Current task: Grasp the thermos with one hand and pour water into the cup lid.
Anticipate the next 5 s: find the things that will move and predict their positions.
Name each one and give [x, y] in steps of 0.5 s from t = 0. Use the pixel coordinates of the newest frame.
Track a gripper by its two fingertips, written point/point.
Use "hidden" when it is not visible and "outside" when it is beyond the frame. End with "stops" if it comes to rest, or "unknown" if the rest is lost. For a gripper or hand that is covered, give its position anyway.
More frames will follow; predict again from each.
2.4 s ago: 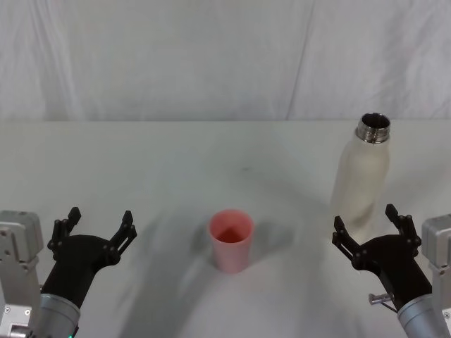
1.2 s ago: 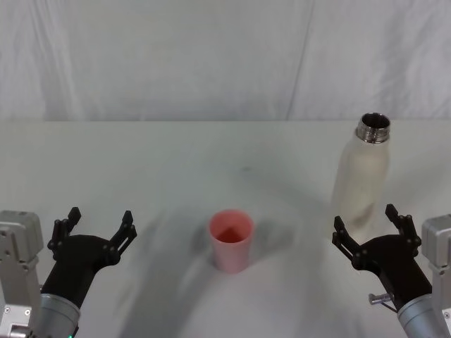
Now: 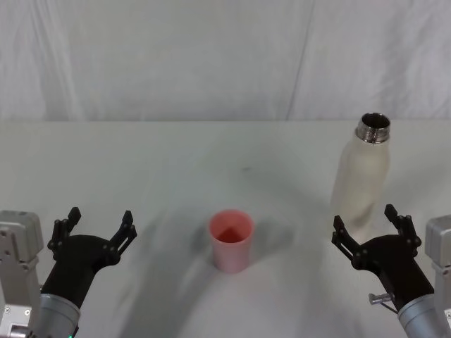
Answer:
robot's right gripper: [337, 214]/[386, 205] [341, 216]/[390, 208] [348, 220]/[397, 212] [352, 218]/[399, 210] [355, 213]/[402, 206] [350, 205]/[397, 197] [344, 200]/[388, 192] [336, 198]/[379, 191] [335, 195]/[377, 189] [331, 190]/[373, 183] [332, 190]/[372, 184]

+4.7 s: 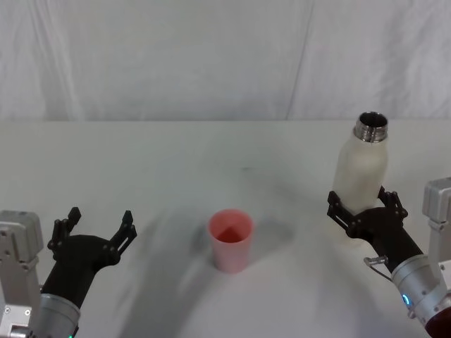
cream thermos bottle: [358, 180] [358, 180] [358, 180] [358, 176] [359, 159] [355, 156] [348, 168] [342, 178] [342, 187] [342, 195] [335, 193]
robot's right gripper: [331, 190]/[373, 183] [332, 190]/[372, 184] [332, 190]/[372, 184] [332, 188]/[373, 181] [335, 172]/[379, 157] [334, 175]/[378, 153] [333, 183]/[377, 157] [330, 202]/[367, 170] [332, 212]/[362, 176] [337, 211]/[361, 173] [332, 208]/[354, 170]

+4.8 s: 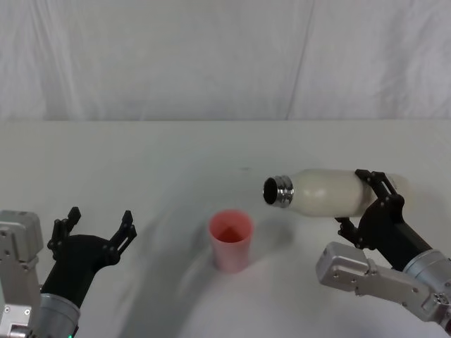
cream thermos bottle: [339, 194] [330, 192] [323, 192] [319, 193] [317, 194] [317, 193] [318, 191] stops
robot's right gripper: [334, 208]/[357, 171] [326, 206]/[347, 168] [319, 206]/[336, 167] [318, 206]/[333, 167] [315, 208]/[329, 169] [315, 208]/[328, 170] [318, 203]/[330, 165] stops

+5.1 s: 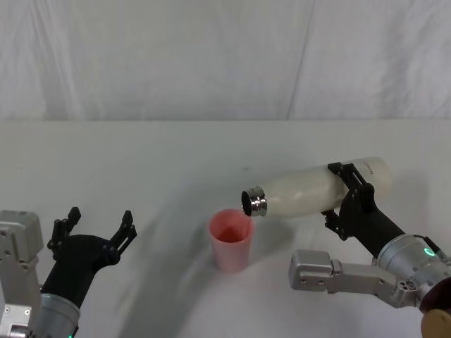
cream thermos bottle: [319, 189] [318, 187] [319, 187] [318, 188] [318, 188] [319, 189] [319, 189] [318, 189] [318, 187] [318, 182] [319, 174]
robot's right gripper: [319, 202]/[330, 164] [318, 201]/[329, 163] [318, 200]/[330, 163] [318, 201]/[330, 163] [319, 201]/[330, 164] [319, 201]/[331, 163] [319, 202]/[331, 164] [318, 202]/[330, 164] [317, 201]/[331, 163] [313, 197]/[334, 158] [311, 192]/[342, 156]

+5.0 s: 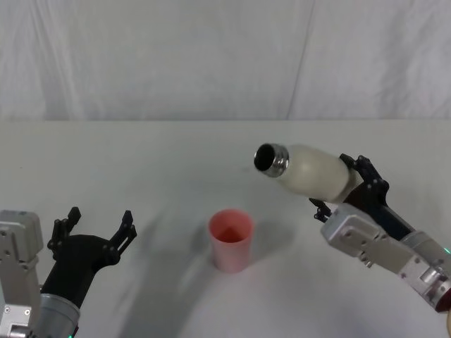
cream thermos bottle: [319, 174] [328, 167] [342, 162] [354, 163] [361, 164] [358, 168] [354, 173] [352, 175] [350, 176] stops
robot's right gripper: [311, 192]/[342, 156] [312, 187]/[351, 156] [322, 183]/[364, 160] [329, 181]/[372, 165] [336, 179]/[377, 168] [333, 182]/[374, 172] [329, 187]/[369, 177] [325, 184]/[364, 175] stops

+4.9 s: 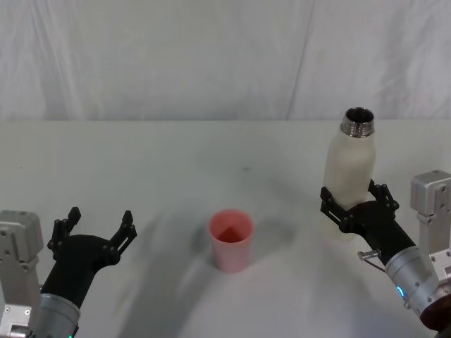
robot's right gripper: [324, 185]/[363, 176] [323, 186]/[364, 176] [323, 186]/[364, 176] [323, 186]/[365, 176] [323, 190]/[364, 180] [324, 198]/[365, 188] [331, 204]/[372, 194] [341, 206]/[384, 197] [345, 204]/[389, 196] [336, 207]/[382, 193] [324, 212]/[370, 196]

